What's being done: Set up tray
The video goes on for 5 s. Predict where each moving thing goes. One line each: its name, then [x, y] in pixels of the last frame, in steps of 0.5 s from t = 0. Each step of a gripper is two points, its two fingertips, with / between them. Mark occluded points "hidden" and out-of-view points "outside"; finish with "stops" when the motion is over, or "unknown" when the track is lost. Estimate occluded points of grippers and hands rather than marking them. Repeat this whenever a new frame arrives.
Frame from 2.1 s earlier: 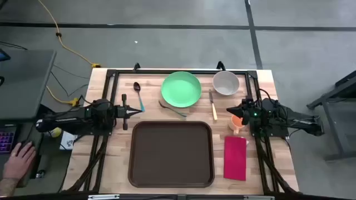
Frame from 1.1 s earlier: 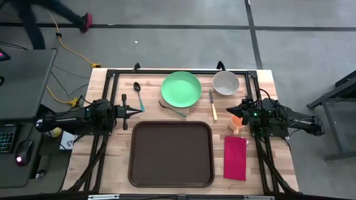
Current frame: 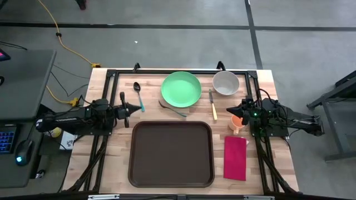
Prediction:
orange mug: [238, 122] [238, 122] [238, 122] [238, 122] [238, 122] [238, 122] [238, 122] [238, 122] [237, 121] [236, 119] [230, 116]
robot's right gripper: [226, 110]/[226, 110] [226, 110]/[226, 110] [226, 109]/[226, 109] [227, 105]/[227, 105] [232, 103]/[232, 103] [243, 101]/[243, 101] [239, 113]/[239, 112] [230, 122]/[236, 119] [231, 124]/[235, 123] [229, 120]/[229, 119] [223, 120]/[223, 120]

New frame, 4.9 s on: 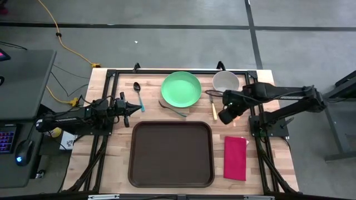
orange mug: [234, 113] [216, 129] [202, 131] [202, 132] [202, 129] stops
robot's right gripper: [227, 116]/[227, 116] [213, 136]/[213, 136] [200, 135]/[200, 135] [201, 137]/[201, 137] [200, 133]/[200, 133] [200, 133]/[200, 133] [197, 135]/[199, 130] [184, 103]/[187, 98] [185, 104]/[185, 98] [185, 109]/[185, 103] [184, 108]/[184, 103]

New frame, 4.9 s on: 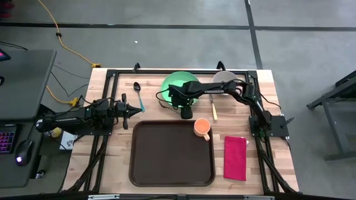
green plate: [181, 89] [181, 89] [184, 87] [169, 105] [177, 135] [177, 152] [183, 153] [187, 154] [190, 154] [192, 155] [191, 157]
robot's right gripper: [184, 109]/[184, 104] [183, 107]/[183, 106] [180, 102]/[180, 102] [171, 121]/[171, 121] [185, 155]/[185, 155] [178, 174]/[178, 174] [176, 172]/[176, 172] [183, 175]/[183, 175] [185, 177]/[185, 177] [184, 176]/[184, 176] [183, 178]/[184, 175]

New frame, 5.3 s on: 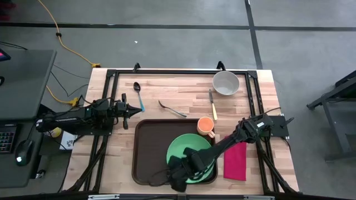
gray bowl: [226, 83] [226, 83] [226, 83] [226, 83] [227, 84] [226, 87] [202, 84] [193, 133] [200, 151] [198, 157] [199, 158]
robot's right gripper: [178, 171]/[180, 167] [191, 107]/[192, 104] [210, 83]/[215, 79] [215, 94]/[220, 90] [219, 95]/[223, 92] [218, 93]/[218, 93] [201, 99]/[201, 99] [196, 149]/[196, 149] [196, 167]/[196, 167] [193, 173]/[193, 173] [193, 174]/[193, 174]

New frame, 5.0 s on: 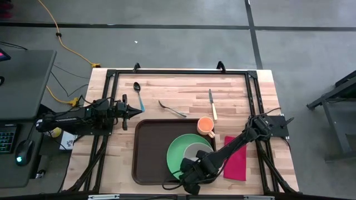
robot's right gripper: [193, 174]/[193, 174] [191, 178]/[193, 173] [195, 159]/[199, 154] [229, 152]/[234, 150] [226, 161]/[232, 159] [223, 158]/[231, 157] [224, 158]/[231, 157] [223, 155]/[230, 154] [221, 144]/[228, 143] [223, 146]/[230, 145] [224, 147]/[229, 146]

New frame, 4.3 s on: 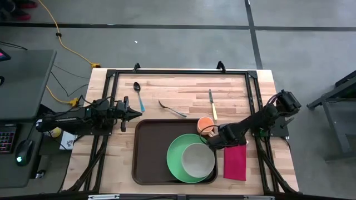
red cloth napkin: [235, 158] [235, 158] [235, 158] [234, 159] [233, 160] [231, 156] [224, 152] [193, 148] [163, 148] [151, 154] [152, 152]
robot's right gripper: [222, 145]/[229, 144] [223, 147]/[230, 146] [224, 147]/[229, 146] [226, 148]/[228, 147] [225, 148]/[225, 148] [234, 147]/[234, 147] [230, 143]/[230, 143] [191, 138]/[191, 138] [159, 144]/[159, 144] [147, 147]/[147, 147] [151, 148]/[151, 148]

